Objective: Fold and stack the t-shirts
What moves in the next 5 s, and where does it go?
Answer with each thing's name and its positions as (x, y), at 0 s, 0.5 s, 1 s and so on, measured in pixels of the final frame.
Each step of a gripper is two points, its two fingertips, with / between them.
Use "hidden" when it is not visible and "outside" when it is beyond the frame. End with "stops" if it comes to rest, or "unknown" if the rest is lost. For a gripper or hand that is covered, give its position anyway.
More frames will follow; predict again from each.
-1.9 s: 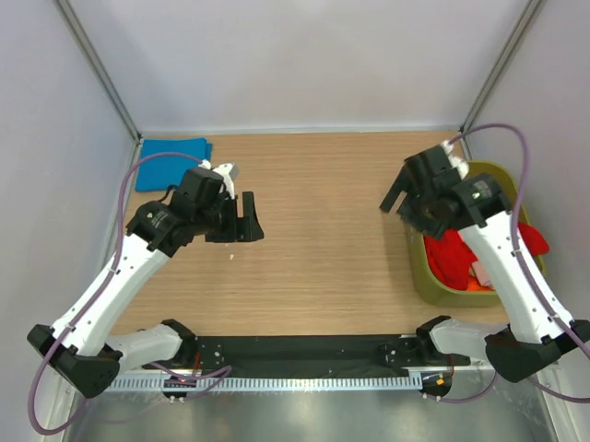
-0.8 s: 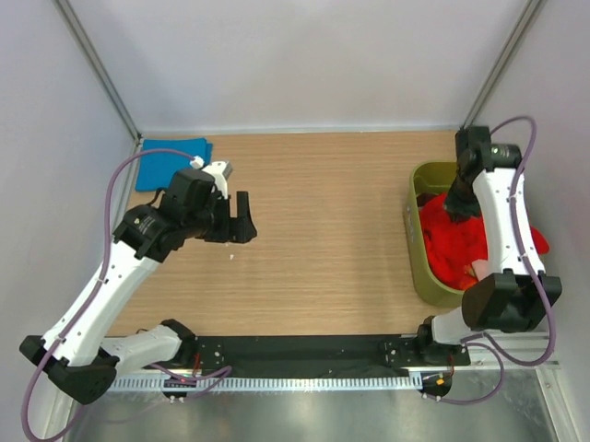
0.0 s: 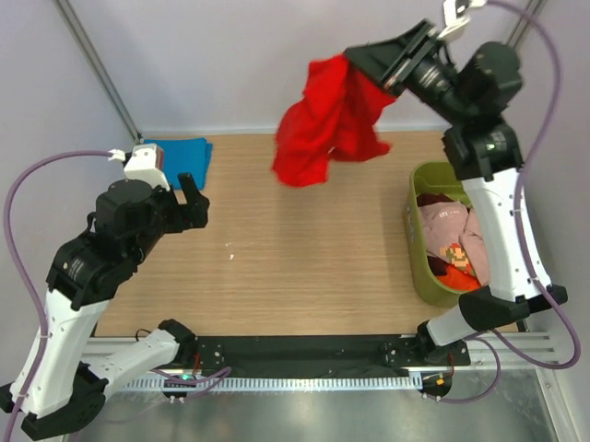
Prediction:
red t-shirt: (328, 122) (261, 224) (261, 225) (261, 225) (262, 225) (261, 225) (237, 220) (192, 224) (233, 236) (274, 247) (277, 244)
robot's left gripper: (173, 201)/(208, 198) (187, 205)/(222, 203) (193, 253)/(218, 239) (204, 248)/(225, 234) (218, 255)/(235, 240) (228, 242)/(229, 242) (193, 182)/(193, 181) (207, 146)/(208, 146) (270, 184)/(298, 170) (202, 247)/(226, 233) (194, 258)/(217, 244)
robot's right gripper: (348, 49)/(350, 54) (310, 222)/(332, 225) (278, 268)/(300, 264) (279, 272)/(297, 268) (276, 270)/(290, 266) (277, 262)/(277, 262) (265, 206)/(265, 206) (299, 191)/(299, 191) (346, 209)/(350, 209) (305, 225)/(322, 226) (312, 216)/(319, 215)

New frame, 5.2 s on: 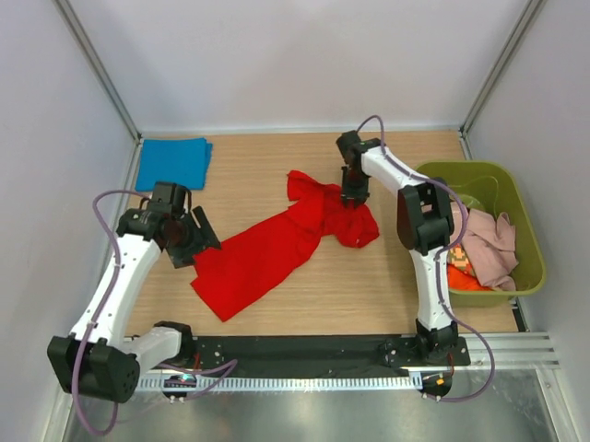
red t-shirt: (279, 243) (287, 241) (287, 241) (287, 241) (287, 241) (286, 241) (285, 240) (285, 240) (284, 224) (290, 224) (301, 236)
robot's left gripper: (197, 261)/(219, 247) (191, 279)/(204, 265) (191, 286)/(198, 277) (191, 284)/(196, 279) (194, 279)/(194, 278) (193, 266)/(193, 266) (190, 258)/(190, 258) (191, 258)/(191, 258) (181, 239)/(181, 239) (180, 239)/(180, 238) (187, 254)/(187, 254)
robot's right gripper: (346, 207)/(353, 208) (324, 198)/(338, 198) (319, 202)/(334, 202) (312, 209)/(326, 208) (291, 214)/(306, 215) (299, 215)/(307, 217) (305, 213)/(308, 214) (302, 210)/(302, 210) (314, 178)/(314, 178) (328, 231)/(329, 231) (330, 263)/(343, 265)

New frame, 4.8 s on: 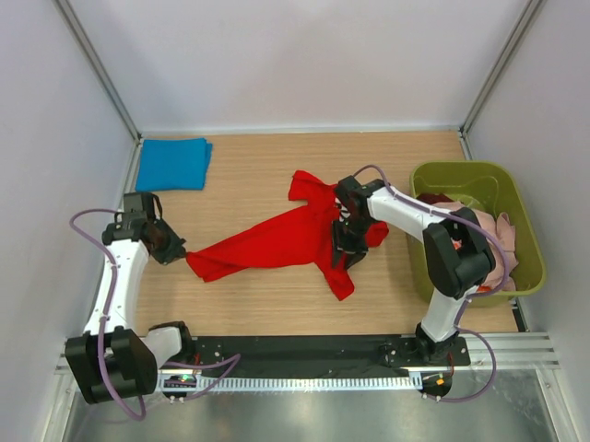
red t-shirt: (301, 236) (301, 236) (301, 235) (289, 226) (269, 178) (270, 136) (283, 168) (297, 241) (274, 274) (278, 266) (278, 250)
robot's left gripper: (184, 254)/(185, 254) (188, 254)/(188, 254) (188, 254)/(189, 254) (173, 223)/(173, 223) (138, 143)/(139, 143) (112, 102)/(112, 101) outside (43, 126)/(44, 126) (160, 197)/(160, 197) (173, 192)/(173, 192) (168, 172)/(168, 172)
robot's right gripper: (334, 267)/(344, 268) (325, 269)/(337, 269) (337, 264)/(337, 264) (339, 179)/(339, 179) (359, 74)/(359, 74) (387, 38)/(387, 38) (544, 16)/(544, 16) (530, 30)/(530, 30) (369, 144)/(369, 144) (359, 141)/(359, 141) (354, 118)/(354, 118)

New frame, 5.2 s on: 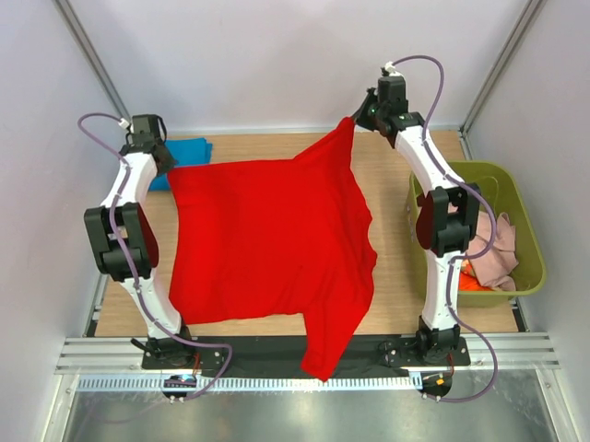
red t-shirt: (278, 241) (264, 175) (273, 155) (287, 208) (285, 220) (283, 231) (281, 241) (280, 249) (282, 256) (284, 262) (284, 262)
robot's left gripper: (166, 169)/(166, 169) (116, 112)/(116, 112) (8, 109)/(9, 109) (43, 109)/(43, 109) (158, 162)/(158, 161) (178, 174)/(179, 174) (176, 174)/(176, 174) (170, 186)/(170, 185) (172, 220)/(172, 220) (172, 228)/(172, 228) (162, 238)/(178, 230)
robot's right gripper: (355, 118)/(355, 118) (395, 51)/(395, 51) (513, 49)/(513, 49) (497, 30)/(497, 30) (370, 103)/(370, 103) (350, 133)/(350, 133) (352, 125)/(352, 125) (365, 154)/(365, 154) (374, 194)/(374, 194) (374, 222)/(374, 222) (370, 240)/(372, 241)

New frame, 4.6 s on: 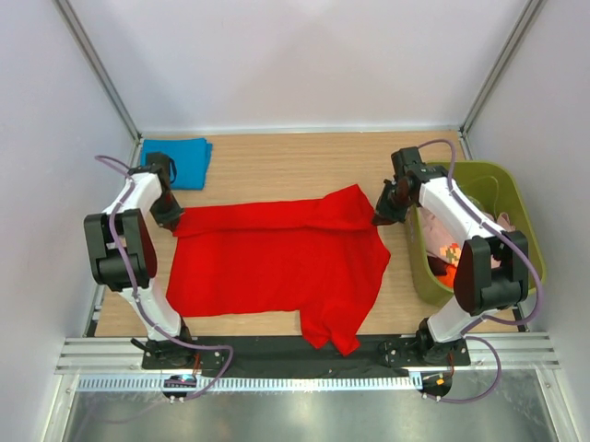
robot's left gripper: (172, 230)/(172, 230) (161, 237)/(178, 229) (178, 212)/(184, 208) (194, 220)/(199, 216) (193, 224)/(198, 220) (192, 230)/(198, 226) (191, 231)/(197, 227) (191, 232)/(196, 228) (191, 232)/(197, 228) (191, 229)/(197, 225) (191, 226)/(197, 222)
robot's right gripper: (373, 224)/(373, 224) (371, 237)/(378, 240) (358, 196)/(368, 199) (350, 189)/(360, 192) (348, 212)/(362, 214) (341, 229)/(354, 228) (341, 226)/(345, 225) (342, 229)/(342, 229) (338, 247)/(338, 247) (325, 256)/(334, 255) (351, 192)/(358, 197)

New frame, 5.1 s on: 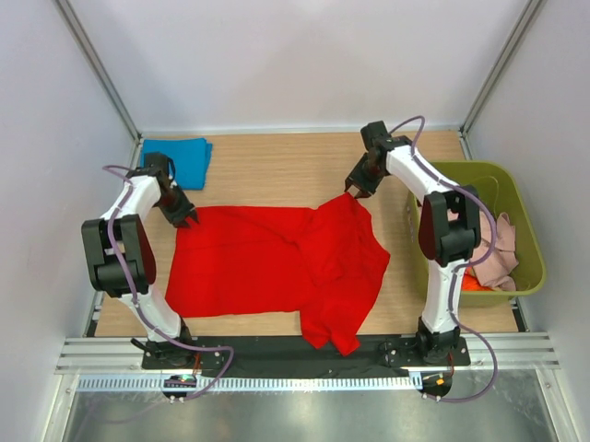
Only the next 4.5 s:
red t-shirt: (284, 264) (284, 264) (284, 264) (284, 264) (285, 262) (287, 257) (290, 252) stops
robot's left gripper: (191, 226)/(197, 222) (192, 227)/(198, 223) (193, 227)/(199, 223) (191, 220)/(197, 215) (192, 219)/(193, 218) (189, 220)/(191, 219) (174, 210)/(185, 202) (169, 213)/(179, 207) (175, 214)/(185, 207) (180, 218)/(186, 213)
robot's right gripper: (347, 192)/(355, 198) (343, 183)/(354, 195) (344, 187)/(353, 199) (348, 199)/(349, 201) (352, 197)/(352, 197) (372, 176)/(372, 176) (370, 170)/(376, 172) (356, 171)/(368, 174) (351, 203)/(363, 205) (351, 202)/(362, 204)

